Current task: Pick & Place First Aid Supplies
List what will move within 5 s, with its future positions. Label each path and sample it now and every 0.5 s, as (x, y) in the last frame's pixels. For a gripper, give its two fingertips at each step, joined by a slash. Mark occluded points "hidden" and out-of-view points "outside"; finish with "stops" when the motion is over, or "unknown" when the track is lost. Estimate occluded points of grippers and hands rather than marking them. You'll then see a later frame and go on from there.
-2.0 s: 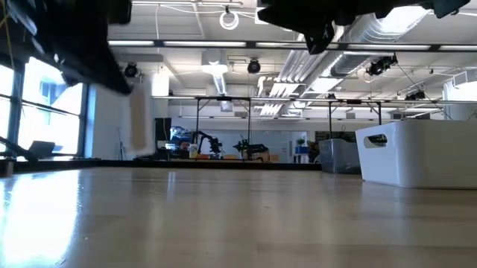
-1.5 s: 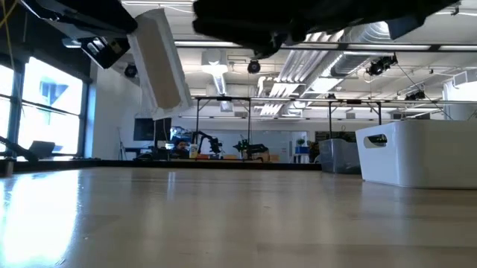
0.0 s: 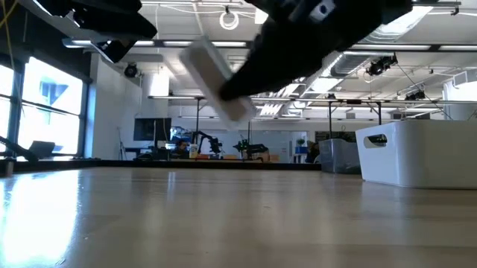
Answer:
wrapped adhesive bandage: (218, 82) (377, 83) (409, 102) hidden hidden hidden hidden hidden hidden hidden hidden
robot's left gripper: (153, 33)/(140, 11) (149, 40)/(132, 16) (147, 40)/(130, 15) (146, 40)/(129, 15) (148, 40)/(132, 15) outside outside outside outside outside outside
robot's right gripper: (212, 91)/(212, 91) (379, 89)/(379, 89) (415, 105)/(415, 105) (444, 146)/(444, 146) (444, 142)/(437, 138) (367, 46)/(364, 48) outside outside outside outside outside

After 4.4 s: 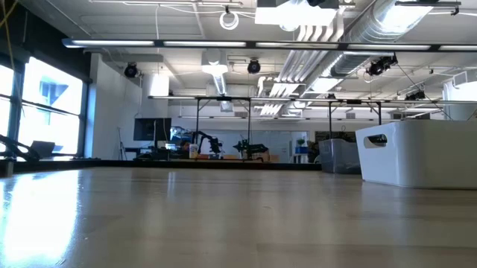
wrapped adhesive bandage: hidden hidden hidden hidden hidden hidden hidden hidden hidden (77, 66) (119, 56)
robot's left gripper: outside outside outside outside outside outside outside outside outside (23, 51)/(23, 51) (86, 37)/(86, 37)
robot's right gripper: outside outside outside outside outside outside outside outside outside outside/(125, 11) (161, 70)/(159, 66)

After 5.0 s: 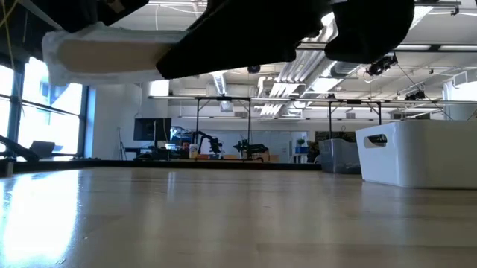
wrapped adhesive bandage: (119, 56) (172, 66) (286, 74) (409, 88) hidden hidden hidden hidden hidden hidden hidden
robot's left gripper: (86, 37)/(86, 37) (75, 5)/(74, 5) outside outside outside outside outside outside outside outside outside
robot's right gripper: (161, 70)/(159, 66) (179, 77)/(179, 77) (300, 76)/(300, 76) (474, 79)/(474, 79) outside (446, 134)/(447, 134) (411, 114)/(414, 112) (342, 69)/(345, 69) (356, 62)/(357, 65) (372, 53)/(365, 57) (385, 21)/(373, 28)

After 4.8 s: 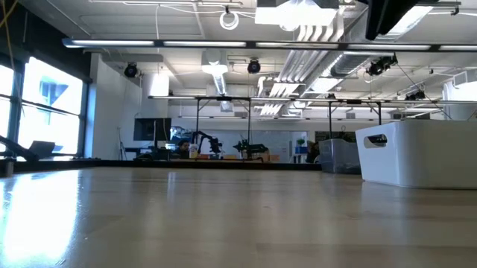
robot's left gripper: outside (128, 21)/(122, 14) (93, 30)/(86, 23) (98, 61)/(92, 55) (101, 60)/(95, 56) stops
robot's right gripper: (381, 38)/(370, 42) (402, 17)/(390, 28) outside outside/(423, 2) (420, 17)/(402, 31) (384, 47)/(375, 57) (370, 63)/(366, 70) stops

